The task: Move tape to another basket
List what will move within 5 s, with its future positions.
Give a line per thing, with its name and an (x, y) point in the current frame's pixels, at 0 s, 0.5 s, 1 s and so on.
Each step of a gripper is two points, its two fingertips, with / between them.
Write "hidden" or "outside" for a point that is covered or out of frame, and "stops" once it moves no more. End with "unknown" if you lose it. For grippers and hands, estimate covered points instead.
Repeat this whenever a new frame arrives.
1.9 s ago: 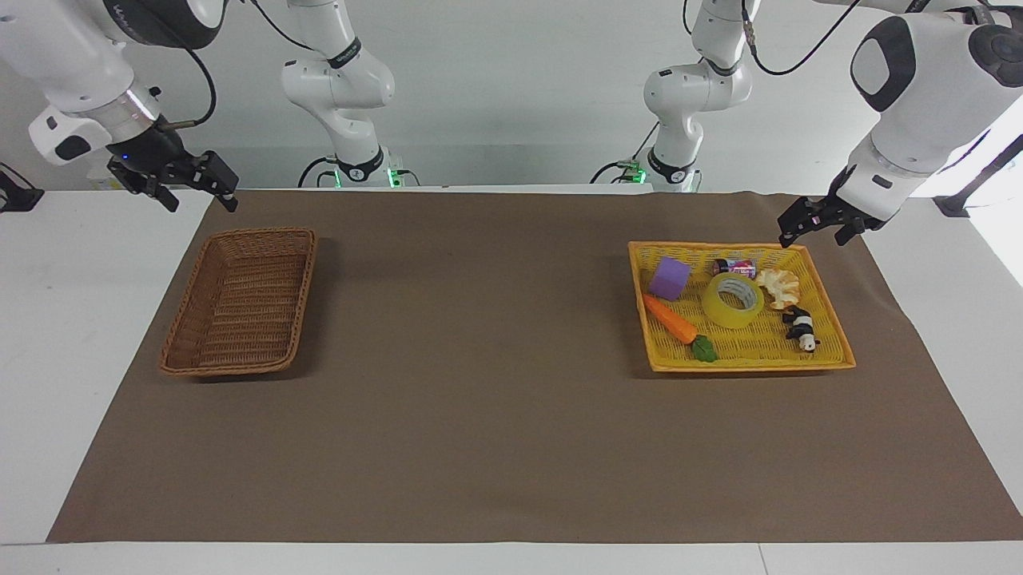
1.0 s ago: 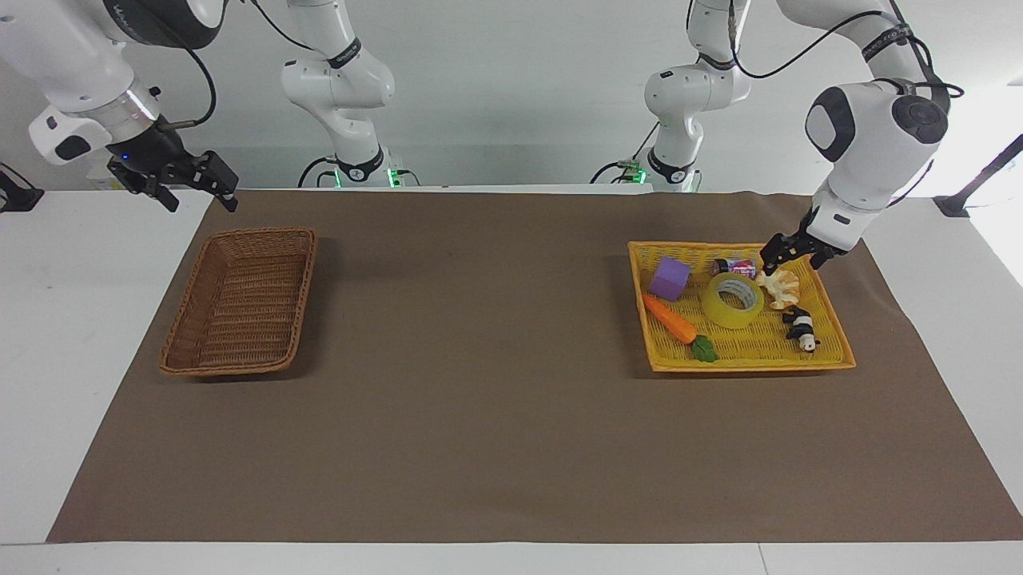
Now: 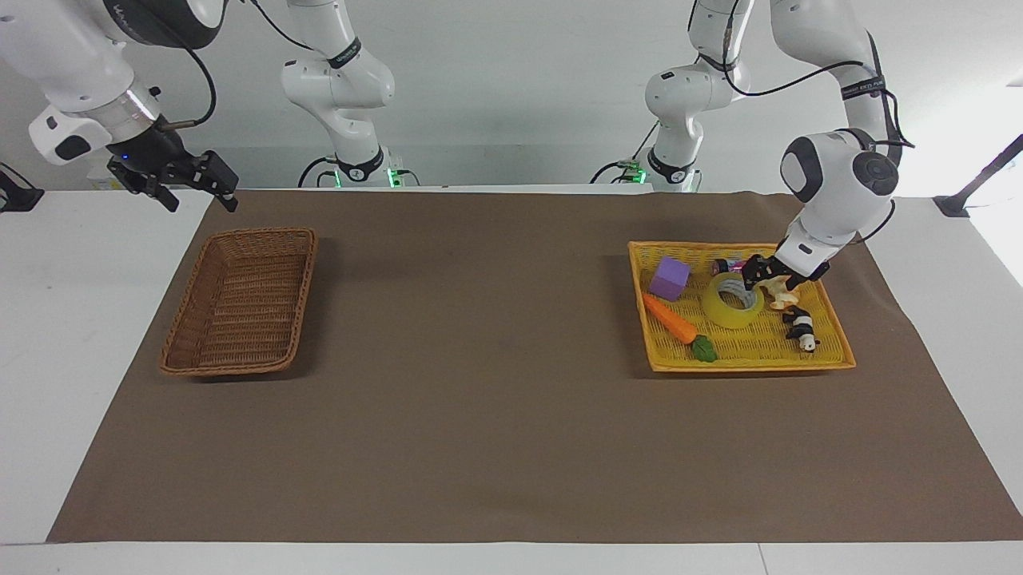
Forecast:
yellow tape roll: (732, 300) (732, 300) (732, 300) (733, 299) (742, 294) (726, 287) (635, 285) (587, 275) (566, 263) stops
robot's left gripper: (750, 288)/(788, 287) (746, 293)/(783, 293) (740, 296)/(776, 296) (741, 299)/(759, 299) (750, 299)/(760, 299) (741, 295)/(751, 295) (646, 296)/(656, 296) (601, 285)/(611, 285) (574, 270)/(584, 271) stops
robot's right gripper: (177, 207)/(232, 207) (177, 207)/(232, 207) (177, 207)/(232, 207) (177, 207)/(232, 207) (177, 207)/(232, 207) (177, 207)/(232, 207) (177, 207)/(232, 207) (176, 207)/(231, 207) (223, 209)/(267, 193) (330, 257)/(352, 225) (456, 286)/(482, 253)

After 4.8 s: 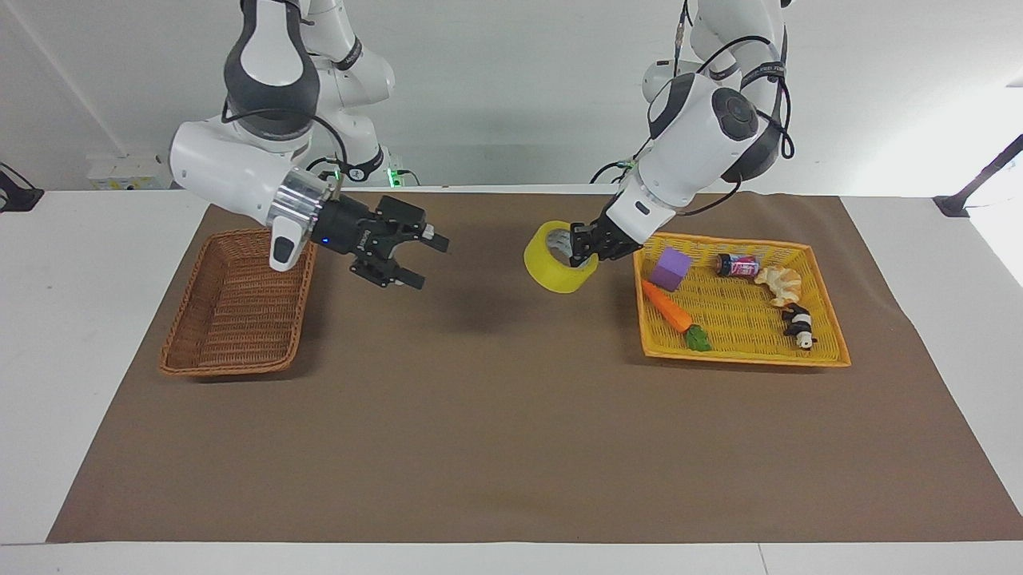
yellow tape roll: (561, 257) (561, 257) (561, 257) (561, 257) (561, 257) (561, 257) (561, 257) (562, 257) (561, 256) (557, 257) (469, 265)
robot's left gripper: (574, 267)/(584, 268) (575, 266)/(585, 267) (575, 266)/(585, 267) (575, 267)/(585, 268) (575, 267)/(585, 268) (575, 267)/(585, 268) (576, 267)/(586, 268) (576, 267)/(586, 268) (574, 265)/(584, 266) (575, 258)/(611, 260) (687, 249)/(728, 243)
robot's right gripper: (423, 282)/(446, 247) (498, 274)/(524, 247) (514, 276)/(541, 255) (531, 266)/(560, 245) (534, 264)/(564, 242) (532, 264)/(563, 241) (535, 264)/(563, 243) (538, 263)/(562, 245) (541, 260)/(558, 247) (537, 262)/(554, 249) (484, 270)/(498, 257)

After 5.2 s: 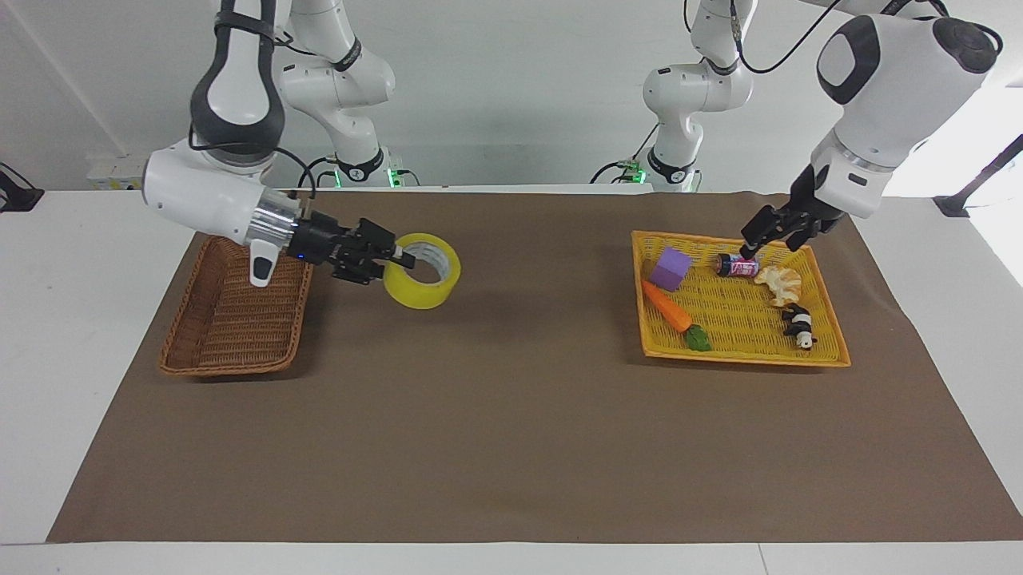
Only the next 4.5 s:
yellow tape roll: (422, 270) (293, 239) (254, 234) (258, 258) (261, 276) (261, 281) (257, 290) stops
robot's left gripper: (745, 256)/(787, 248) (822, 248)/(871, 243) (823, 247)/(873, 243) (820, 246)/(870, 242) (818, 245)/(869, 241) (804, 246)/(856, 244) (794, 247)/(846, 246) (796, 241)/(850, 240) (806, 236)/(862, 236) (813, 236)/(869, 235)
robot's right gripper: (410, 277)/(422, 264) (279, 248)/(286, 233) (240, 243)/(248, 229) (249, 275)/(258, 264) (246, 283)/(256, 272) (240, 287)/(258, 268) (217, 283)/(245, 260) (178, 265)/(225, 246) (159, 209)/(219, 203) (185, 204)/(245, 200)

